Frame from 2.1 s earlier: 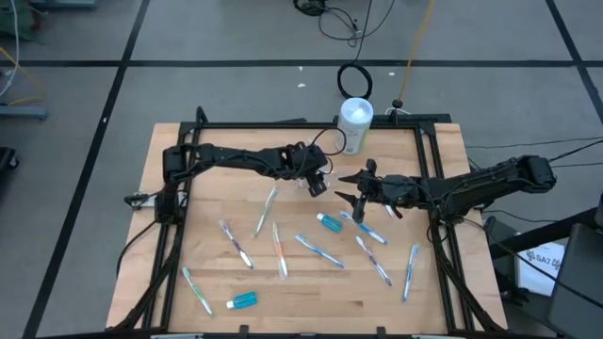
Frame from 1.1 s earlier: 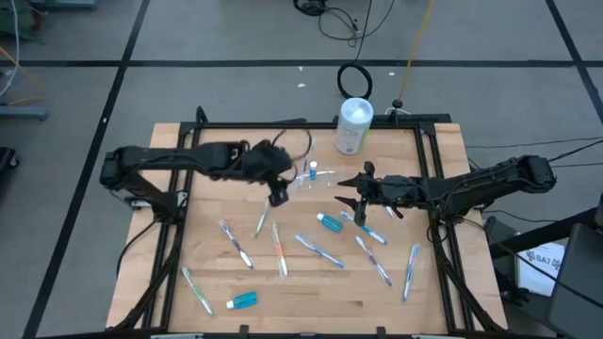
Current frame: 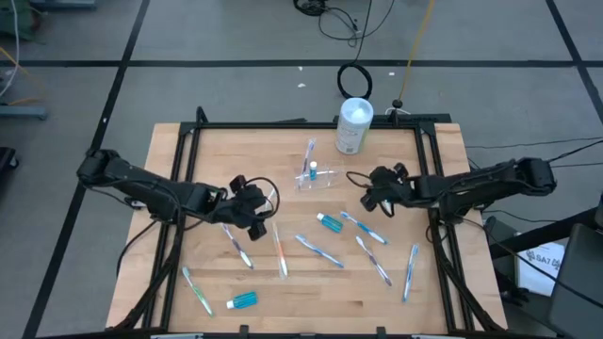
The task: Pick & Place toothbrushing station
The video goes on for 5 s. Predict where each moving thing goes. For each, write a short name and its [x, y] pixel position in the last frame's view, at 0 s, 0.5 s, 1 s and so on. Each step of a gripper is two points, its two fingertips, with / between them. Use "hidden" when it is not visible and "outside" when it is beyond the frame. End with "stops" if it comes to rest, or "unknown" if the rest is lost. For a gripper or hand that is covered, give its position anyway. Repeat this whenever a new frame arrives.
pale wrapped toothbrush: [382, 197] [382, 197] [377, 187] [374, 179] [373, 178] [341, 165] [329, 151] [323, 155] stops
robot's right gripper: [365, 185]/[373, 178] [371, 186]/[379, 181] [376, 183]/[377, 182] [363, 165]/[363, 165] [370, 163]/[370, 162] [336, 156]/[336, 156] [325, 144]/[325, 144] [320, 146]/[320, 146] [318, 151]/[321, 148] [317, 154]/[322, 147] [324, 189]/[326, 179]

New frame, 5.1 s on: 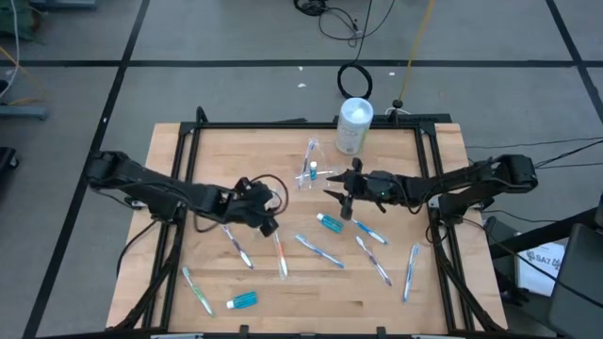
green wrapped toothbrush: [265, 212] [263, 212] [262, 212] [264, 208] [280, 186] [295, 164] [307, 153] [307, 158] stops
robot's left gripper: [272, 196]/[280, 206] [266, 189]/[276, 196] [264, 196]/[271, 201] [268, 200]/[268, 200] [283, 186]/[284, 187] [304, 153]/[304, 154] [312, 140]/[313, 141] [312, 149]/[314, 150] [307, 154]/[308, 155] [305, 155]/[308, 158] [301, 158]/[308, 164]

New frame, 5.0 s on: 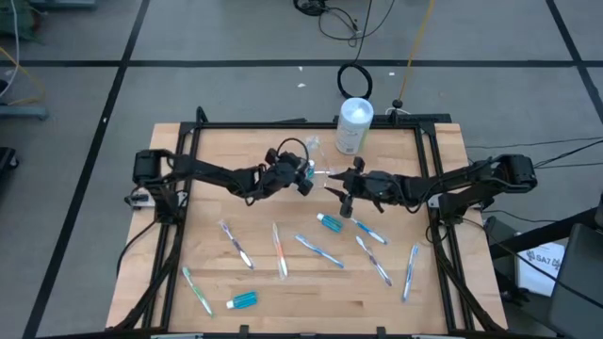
teal mouthwash bottle: [330, 222] [330, 222] [330, 222] [330, 222] [331, 222] [333, 222] [334, 222] [334, 222] hidden hidden [313, 166]
robot's left gripper: [301, 158]/[308, 164] [283, 155]/[290, 164] [254, 170]/[260, 181] [253, 166]/[259, 176] [253, 166]/[259, 176] [253, 166]/[259, 176] [253, 166]/[259, 176] [253, 166]/[259, 176] [253, 166]/[259, 176] [253, 169]/[259, 180] [255, 172]/[260, 183]
robot's right gripper: [325, 188]/[328, 178] [326, 193]/[330, 180] [326, 206]/[328, 193] [317, 223]/[319, 210] [316, 220]/[319, 209] [321, 220]/[325, 209] [326, 218]/[329, 212] [319, 217]/[322, 212] [293, 200]/[295, 194] [294, 166]/[297, 161] [305, 162]/[308, 157]

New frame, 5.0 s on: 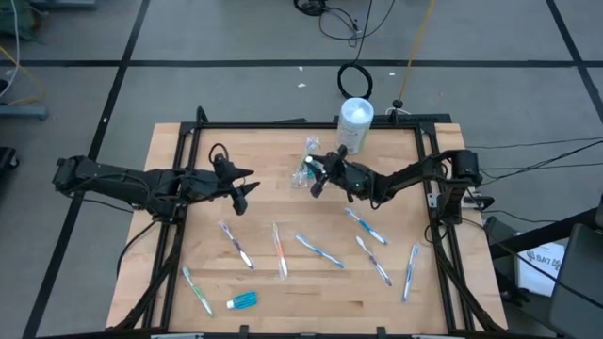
robot's right gripper: [305, 162]/[308, 157] [308, 162]/[311, 158] [309, 166]/[314, 158] [309, 171]/[314, 161] [311, 182]/[314, 171] [309, 175]/[313, 164] [311, 167]/[316, 157] [312, 172]/[317, 163] [314, 170]/[316, 165] [314, 166]/[317, 162] [319, 169]/[323, 165]

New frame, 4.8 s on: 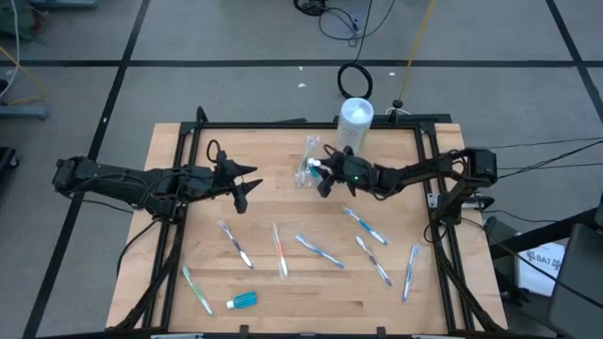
blue wrapped toothbrush: [366, 227] [366, 227] [366, 227] [366, 227] [366, 227] [366, 227] [367, 226] [367, 226] [350, 222] [343, 171] [339, 154]
robot's right gripper: [313, 166]/[316, 162] [321, 168]/[325, 164] [322, 170]/[326, 165] [318, 169]/[324, 160] [321, 214]/[323, 204] [340, 229]/[342, 219] [350, 218]/[356, 207] [357, 217]/[359, 211] [337, 216]/[337, 215] [334, 163]/[334, 163] [333, 139]/[333, 139]

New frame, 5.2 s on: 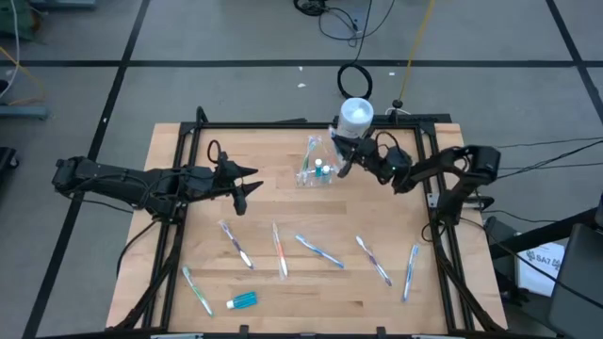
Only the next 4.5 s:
blue wrapped toothbrush: [337, 147] [333, 154] [334, 160] [329, 160] stops
robot's left gripper: [259, 171]/[264, 182] [259, 171]/[264, 182] [259, 171]/[264, 182] [259, 171]/[264, 182] [260, 182]/[264, 191] [240, 229]/[248, 234] [226, 237]/[237, 237] [222, 238]/[232, 237] [224, 234]/[226, 234] [230, 224]/[231, 224]
robot's right gripper: [332, 136]/[333, 136] [328, 146]/[328, 145] [329, 152]/[330, 151] [330, 151]/[337, 144] [331, 183]/[335, 173] [332, 182]/[337, 172] [333, 172]/[338, 162] [335, 161]/[342, 152] stops

